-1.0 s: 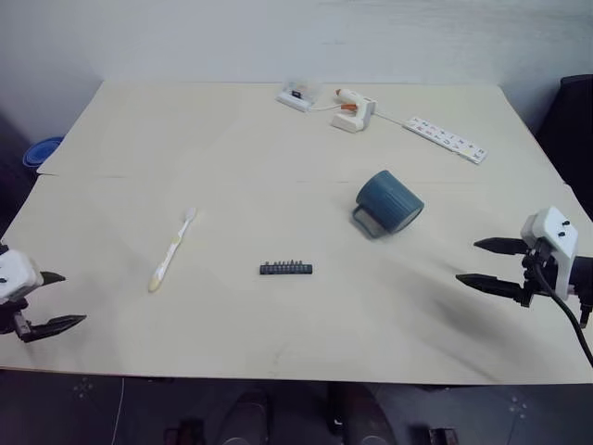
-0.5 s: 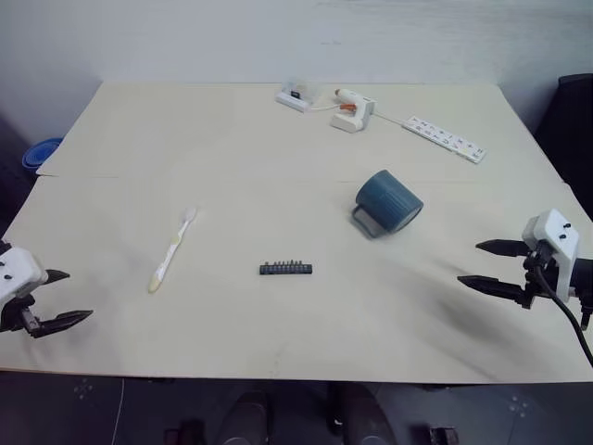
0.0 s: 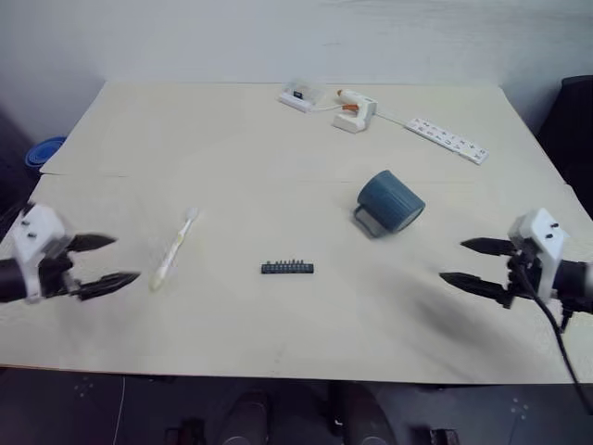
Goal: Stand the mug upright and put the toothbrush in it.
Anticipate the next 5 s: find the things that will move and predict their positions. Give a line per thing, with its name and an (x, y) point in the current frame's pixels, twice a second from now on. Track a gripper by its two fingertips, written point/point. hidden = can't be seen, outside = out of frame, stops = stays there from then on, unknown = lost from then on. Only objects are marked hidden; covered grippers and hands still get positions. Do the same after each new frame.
blue mug: (387, 203) (387, 203) (387, 203) (382, 200) (382, 200) (384, 202) (385, 202) (385, 202) (385, 202) (387, 198) (380, 194)
white and yellow toothbrush: (172, 250) (172, 250) (172, 250) (167, 252) hidden (171, 250) hidden hidden (168, 253) (167, 254) (160, 257)
black screwdriver bit holder: (285, 268) (285, 268) (285, 268) (284, 269) (290, 268) (390, 276) (490, 279) (527, 271) (527, 271) (525, 268) (515, 264)
left gripper: (118, 239)/(141, 273) (235, 257)/(243, 304) (230, 261)/(235, 311) (228, 257)/(236, 308) (236, 248)/(243, 298) (266, 250)/(267, 301) (327, 228)/(321, 281) (327, 224)/(323, 276) (286, 225)/(292, 273) (271, 223)/(282, 270) (271, 221)/(284, 268)
right gripper: (460, 243)/(439, 274) (356, 241)/(344, 258) (300, 249)/(292, 281) (297, 260)/(293, 286) (304, 263)/(301, 276) (409, 276)/(404, 287) (502, 287)/(496, 293) (514, 275)/(499, 280) (409, 233)/(379, 253) (358, 223)/(334, 247) (348, 207)/(333, 227)

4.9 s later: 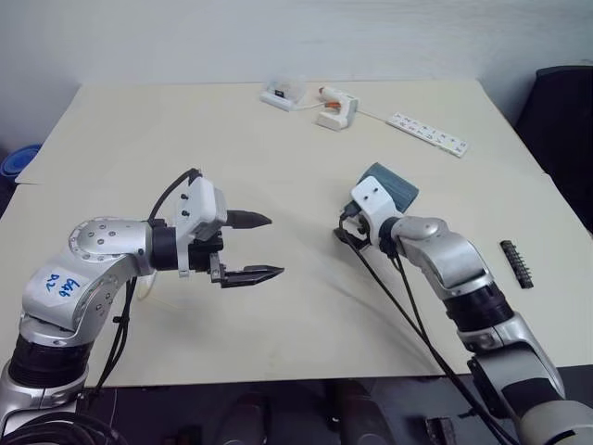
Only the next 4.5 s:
blue mug: (384, 195) (364, 190) (307, 207) (281, 223) (295, 223) (306, 222) (309, 222) (308, 222) (318, 221) (321, 221)
white and yellow toothbrush: (161, 257) (157, 259) (158, 258) (160, 257) (160, 257) (165, 253) (169, 248) (169, 246) (229, 171) (307, 95)
black screwdriver bit holder: (516, 264) (513, 262) (515, 264) (518, 266) (516, 265) (522, 269) (526, 272) (524, 271) (535, 278) (538, 279)
left gripper: (272, 222)/(284, 269) (266, 216)/(280, 263) (231, 212)/(251, 256) (206, 214)/(228, 254) (193, 221)/(215, 260) (152, 230)/(179, 257) (150, 228)/(179, 246) (173, 230)/(188, 238) (237, 160)/(243, 164) (313, 83)/(321, 86)
right gripper: (350, 210)/(334, 231) (340, 196)/(328, 212) (292, 213)/(279, 222) (280, 240)/(268, 253) (322, 249)/(312, 275) (364, 234)/(361, 273) (373, 221)/(372, 264) (369, 220)/(365, 265) (382, 207)/(373, 255) (390, 198)/(376, 248)

